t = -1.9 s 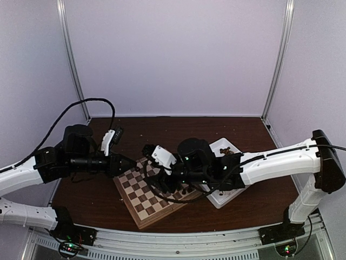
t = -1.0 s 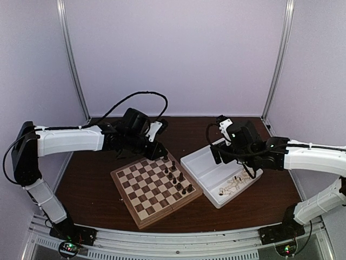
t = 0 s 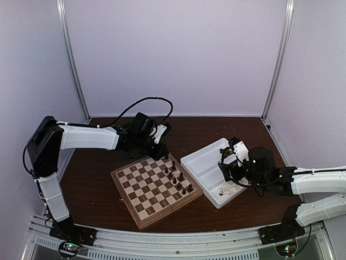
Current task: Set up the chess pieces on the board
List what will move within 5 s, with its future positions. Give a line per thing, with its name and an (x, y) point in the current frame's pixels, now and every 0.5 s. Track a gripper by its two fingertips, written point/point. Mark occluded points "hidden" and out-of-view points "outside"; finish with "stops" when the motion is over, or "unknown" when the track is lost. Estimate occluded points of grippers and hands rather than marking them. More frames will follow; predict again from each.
robot's left gripper: (167, 153)/(168, 154) (168, 155)/(169, 155) (168, 158)/(169, 159) (169, 159)/(170, 159) (169, 159)/(171, 160) (168, 156)/(173, 159) (166, 149)/(172, 152) (151, 140)/(162, 145) (129, 146)/(146, 151) (126, 149)/(142, 154) (127, 151)/(144, 156)
robot's right gripper: (219, 165)/(238, 153) (218, 164)/(237, 153) (218, 165)/(237, 153) (218, 165)/(237, 153) (218, 165)/(237, 153) (218, 166)/(237, 154) (218, 167)/(237, 155) (229, 132)/(247, 127) (218, 138)/(231, 133) (215, 146)/(225, 140) (219, 152)/(226, 146)

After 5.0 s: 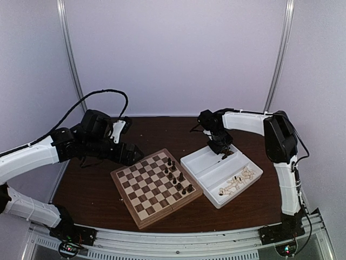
dark chess piece: (226, 152) (226, 152) (220, 150) (210, 147) (197, 151) (183, 173) (159, 196) (145, 200) (140, 200) stops
robot's left gripper: (127, 151)/(144, 156) (127, 152)/(143, 158) (127, 152)/(143, 158) (127, 155)/(143, 161) (130, 156)/(145, 161) (137, 159)/(149, 162) (126, 167)/(138, 169) (113, 169)/(127, 172) (111, 170)/(125, 174) stops
robot's right gripper: (219, 152)/(226, 146) (222, 151)/(225, 148) (222, 150)/(224, 148) (212, 139)/(215, 137) (194, 145)/(196, 143) (182, 170)/(183, 168) (157, 197)/(159, 194) (140, 199)/(142, 196) (137, 200)/(140, 196) (138, 201)/(142, 196) (140, 201)/(148, 192)

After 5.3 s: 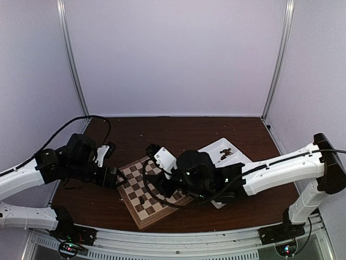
robot's left gripper: (113, 177)/(127, 181) (124, 189)/(137, 193) (123, 187)/(138, 190) (110, 187)/(123, 185) (106, 192)/(119, 190) (106, 194)/(120, 192) (107, 195)/(120, 193) stops
robot's right gripper: (146, 176)/(156, 165) (187, 157)/(199, 149) (176, 157)/(188, 152) (149, 182)/(163, 179) (139, 192)/(153, 191) (136, 195)/(148, 195) (138, 197)/(148, 197) (142, 199)/(147, 198) (146, 195)/(149, 194) (165, 172)/(167, 172) (186, 168)/(188, 167)

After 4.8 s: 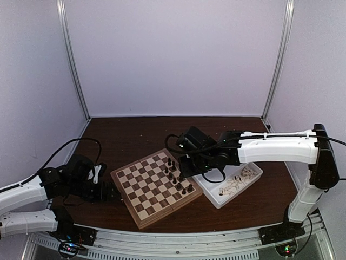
robot's right gripper: (183, 168)/(185, 168) (188, 172)/(190, 171) (186, 176)/(189, 175) (186, 179)/(188, 178) (186, 179)/(188, 178) (185, 179)/(188, 178) (185, 180)/(188, 179) (185, 180)/(189, 178) (185, 180)/(189, 178) (184, 181)/(189, 179) (186, 172)/(192, 170)

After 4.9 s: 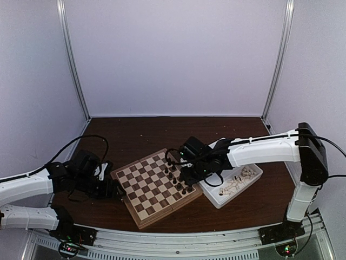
dark chess piece: hidden (223, 151) (223, 151) (223, 151) (223, 151) hidden hidden (221, 141) hidden (154, 167) (142, 166)
robot's left gripper: (112, 195)/(126, 194) (111, 193)/(125, 192) (104, 182)/(120, 182) (101, 180)/(116, 180) (100, 180)/(116, 180) (100, 181)/(116, 181) (100, 181)/(116, 181) (101, 180)/(117, 181) (110, 180)/(123, 179) (123, 169)/(130, 165) (129, 171)/(134, 166)
robot's right gripper: (185, 178)/(190, 176) (211, 143)/(216, 143) (230, 143)/(234, 144) (224, 141)/(228, 143) (222, 147)/(226, 149) (224, 150)/(228, 152) (224, 150)/(227, 151) (220, 140)/(224, 141) (199, 143)/(201, 143) (159, 169)/(161, 167) (142, 172)/(144, 170)

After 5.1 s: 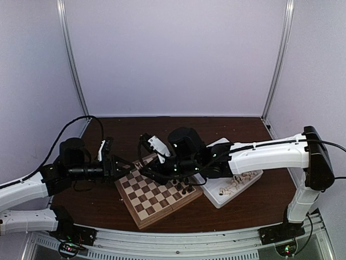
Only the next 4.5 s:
dark chess piece: (139, 166) (135, 168) (133, 170) (132, 172) (132, 172) (134, 170) (136, 164) (137, 158) stops
robot's left gripper: (129, 171)/(134, 166) (132, 171)/(135, 167) (133, 172)/(135, 169) (134, 172)/(135, 171) (134, 172)/(135, 171) (135, 168)/(135, 167) (136, 160)/(136, 158) (136, 154)/(136, 152) stops
robot's right gripper: (140, 173)/(143, 170) (136, 175)/(138, 173) (134, 177)/(137, 175) (133, 179)/(136, 177) (131, 183)/(139, 174) (143, 178)/(151, 169) (142, 167)/(150, 159) (140, 162)/(146, 157) (141, 162)/(147, 157) (142, 162)/(144, 161)

